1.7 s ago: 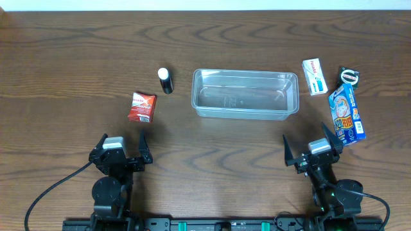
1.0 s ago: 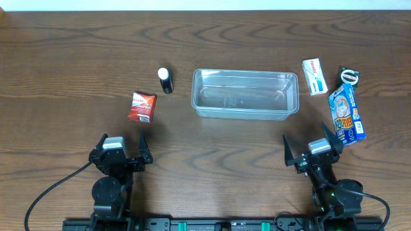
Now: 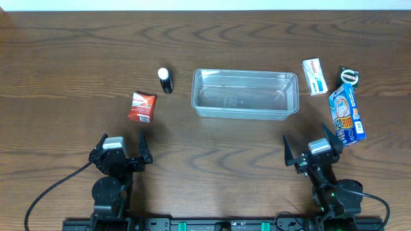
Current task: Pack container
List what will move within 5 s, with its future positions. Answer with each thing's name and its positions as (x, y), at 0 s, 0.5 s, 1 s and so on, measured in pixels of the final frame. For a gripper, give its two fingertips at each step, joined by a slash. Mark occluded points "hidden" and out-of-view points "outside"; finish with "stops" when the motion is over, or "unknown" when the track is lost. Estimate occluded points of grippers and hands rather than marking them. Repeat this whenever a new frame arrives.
robot's right gripper: (285, 136)/(319, 124) (285, 136)/(319, 124) (286, 134)/(322, 122) (322, 112)/(365, 109) (344, 90)/(384, 88) (360, 91)/(401, 92) (351, 101)/(379, 101) (344, 102)/(365, 101) (342, 102)/(361, 99) (340, 106)/(355, 105) (343, 107)/(353, 106)

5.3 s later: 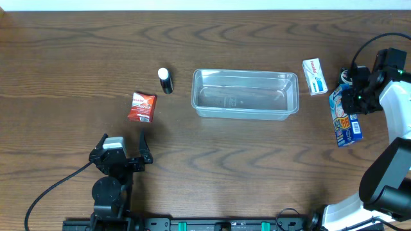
blue Kool Fever box: (345, 115) (344, 111) (338, 64) (305, 73) (271, 82) (264, 91) (264, 99) (261, 102) (262, 105) (264, 106) (267, 109)
robot's right gripper: (344, 107)/(351, 106) (348, 106)/(348, 106) (337, 53)/(337, 53) (258, 58)/(258, 58) (260, 76)/(260, 76) (262, 90)/(262, 90) (259, 96)/(259, 96) (254, 96)/(254, 96) (254, 101)/(254, 101) (262, 103)/(263, 101) (266, 105)/(266, 104)

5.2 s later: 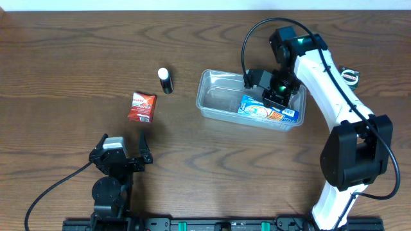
robot's right gripper: (267, 107)/(267, 106) (267, 110)/(269, 103) (269, 99)/(272, 92) (262, 80)/(267, 73) (282, 75)/(290, 74) (315, 85)/(325, 88) (300, 101)/(309, 103) (305, 101)/(310, 103) (304, 99)/(310, 101) (302, 100)/(307, 101) (303, 99)/(305, 99)

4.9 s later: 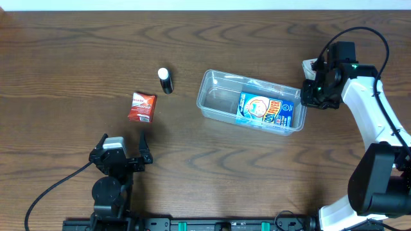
robot's right gripper: (303, 101)/(305, 101) (302, 91)/(306, 92) (298, 84)/(307, 84) (310, 97)/(313, 97) (312, 102)/(312, 102) (308, 94)/(308, 94) (305, 87)/(305, 87) (314, 81)/(314, 81) (350, 73)/(379, 77) (345, 70)/(375, 75) (336, 77)/(362, 81)

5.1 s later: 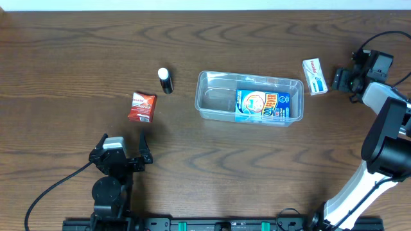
robot's right gripper: (337, 77)/(362, 80) (340, 77)/(359, 80) (345, 75)/(364, 78) (346, 72)/(366, 74) (301, 77)/(320, 78) (260, 90)/(278, 89) (267, 94)/(285, 94) (272, 93)/(291, 94) (278, 92)/(296, 93) stops

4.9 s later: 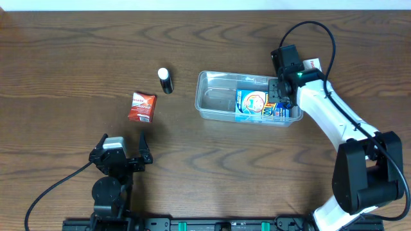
robot's right gripper: (275, 93)/(293, 93) (274, 94)/(296, 94) (274, 95)/(289, 94) (272, 93)/(272, 93) (267, 96)/(267, 96) (270, 96)/(271, 96) (267, 74)/(272, 74) (342, 71)/(357, 74) (323, 87)/(347, 89) (317, 82)/(343, 80) (318, 82)/(345, 79)

